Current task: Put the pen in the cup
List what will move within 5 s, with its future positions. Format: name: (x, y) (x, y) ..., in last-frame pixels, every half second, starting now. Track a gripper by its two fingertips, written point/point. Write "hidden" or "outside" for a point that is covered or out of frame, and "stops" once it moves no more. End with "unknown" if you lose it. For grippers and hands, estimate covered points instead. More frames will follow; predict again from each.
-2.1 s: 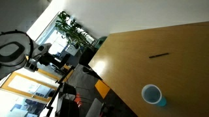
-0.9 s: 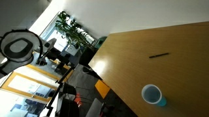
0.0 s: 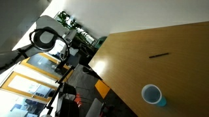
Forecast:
gripper: (92, 57)/(91, 51) (99, 56)/(101, 47) (102, 56)/(103, 47) (106, 54)/(110, 43) (117, 48)/(122, 39) (125, 48)/(130, 39) (134, 49)/(138, 40) (142, 51)/(145, 41) (146, 53)/(148, 44) (149, 56)/(152, 46) (149, 56)/(152, 47)

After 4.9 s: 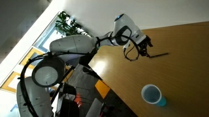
black pen: (159, 56) (159, 56) (159, 56) (159, 56) (159, 56) (159, 55) (153, 55) (150, 53) (151, 53) (153, 52) (150, 53)
gripper: (149, 56)/(152, 47) (152, 57)/(154, 48) (156, 57)/(158, 48) (158, 58)/(160, 50) (160, 56)/(161, 53) (160, 55)/(160, 54) (153, 56)/(153, 55) (150, 54)/(151, 53) (152, 54)/(152, 53) (154, 53)/(155, 52) (150, 56)/(152, 55)

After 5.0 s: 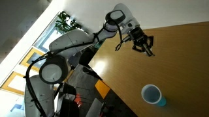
black pen: (150, 53) (145, 56) (145, 57) (144, 60) (141, 65) (138, 70) (136, 77) (138, 88) (140, 93) (142, 94) (144, 94)
gripper: (150, 56)/(152, 55) (145, 58)/(147, 58) (145, 59)/(147, 58) (147, 63)/(149, 62) (143, 69)/(145, 68) (138, 73)/(140, 73) (136, 79)/(138, 79) (138, 91)/(140, 90) (140, 96)/(143, 95) (141, 95)/(143, 95) (142, 98)/(144, 98)

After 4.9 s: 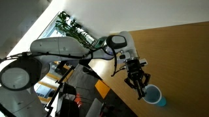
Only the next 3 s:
black pen: (143, 95) (147, 94) (150, 94) (152, 93) stops
gripper: (142, 97)/(144, 97) (144, 99)/(147, 99) (142, 98)/(154, 97) (138, 94)/(157, 92) (134, 87)/(153, 83) (126, 80)/(143, 74) (121, 77)/(137, 71)

